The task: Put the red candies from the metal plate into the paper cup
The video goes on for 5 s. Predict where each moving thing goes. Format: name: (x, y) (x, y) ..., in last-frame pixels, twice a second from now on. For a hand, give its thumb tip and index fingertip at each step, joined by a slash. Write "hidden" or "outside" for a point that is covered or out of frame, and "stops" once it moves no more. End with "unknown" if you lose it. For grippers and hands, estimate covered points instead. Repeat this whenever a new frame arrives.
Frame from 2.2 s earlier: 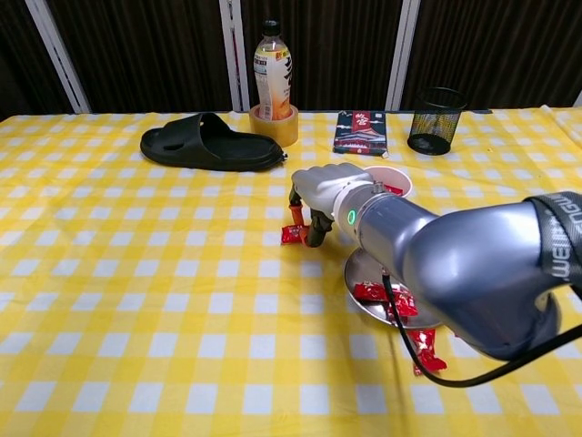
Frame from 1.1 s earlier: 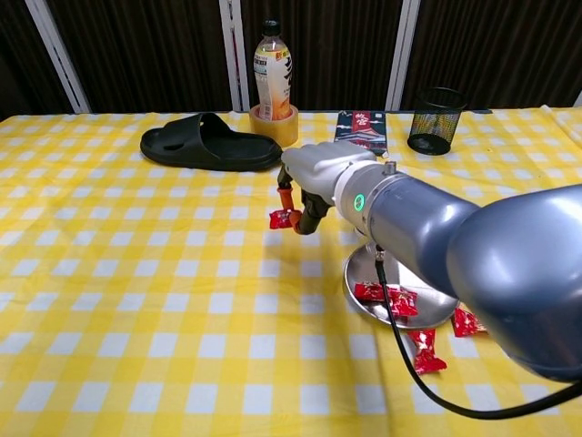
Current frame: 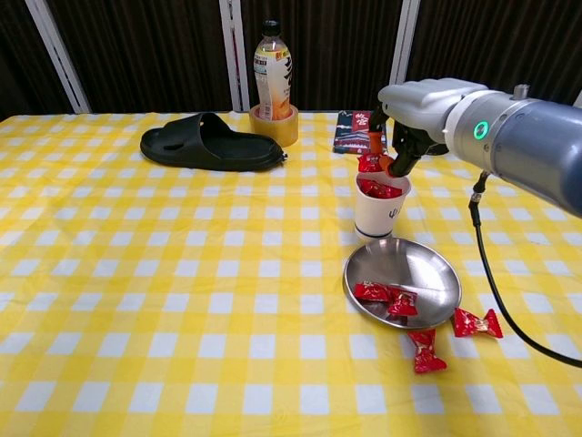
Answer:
red wrapped candy: (374, 163) (376, 178) (387, 181) stops
red wrapped candy: (476, 323) (476, 323) (476, 323) (476, 323) (476, 323) (476, 323) (476, 323) (476, 323) (485, 327) (485, 304) (439, 206)
silver robot hand: (383, 161)/(377, 154) (385, 173)/(379, 168) (390, 168)/(372, 145) (459, 221)/(427, 182) (527, 295)/(493, 258) (521, 336)/(487, 291) (506, 337)/(479, 296) (504, 344)/(480, 307) (502, 336)/(493, 317) (499, 310)/(493, 296) (453, 213)/(448, 199)

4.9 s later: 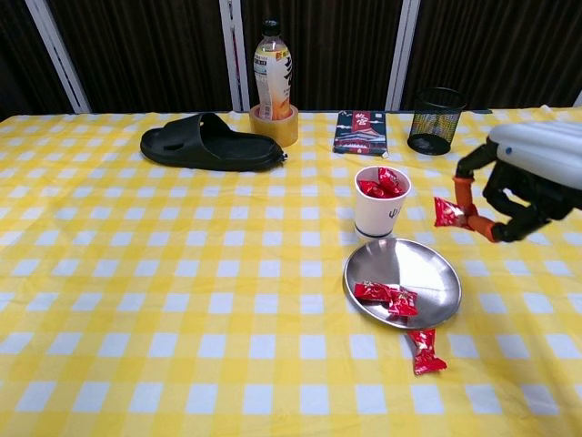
red wrapped candy: (456, 214) (374, 175) (374, 174) (380, 186) stops
red wrapped candy: (426, 351) (426, 351) (426, 351) (426, 351) (426, 351) (426, 351) (426, 351) (426, 351) (426, 351) (429, 354) (444, 362)
silver robot hand: (469, 220)/(465, 207) (387, 181)/(384, 169) (384, 178)/(383, 169) (395, 179)/(387, 168) (399, 163)/(384, 137) (442, 270)/(401, 228) (446, 328)/(391, 291) (439, 348)/(383, 318) (434, 349)/(390, 328) (448, 356)/(416, 341) (454, 363)/(435, 351)

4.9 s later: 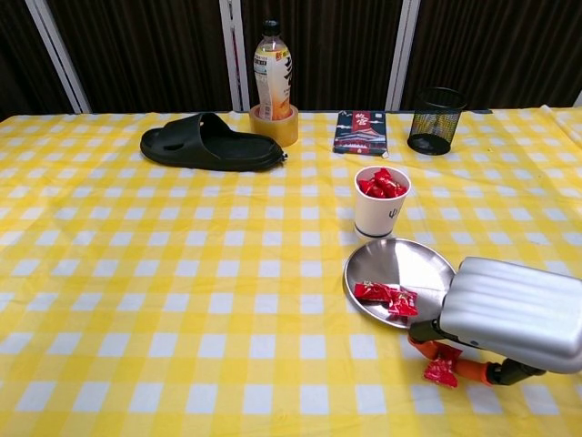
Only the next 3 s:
red wrapped candy: (444, 364) (447, 351) (443, 281) (411, 181) (378, 168) (382, 176) (382, 180)
silver robot hand: (453, 366)/(434, 354) (457, 353)/(441, 339) (451, 285)/(440, 269) (418, 189)/(409, 171) (384, 176)/(378, 158) (389, 181)/(378, 164) (405, 166)/(387, 141)

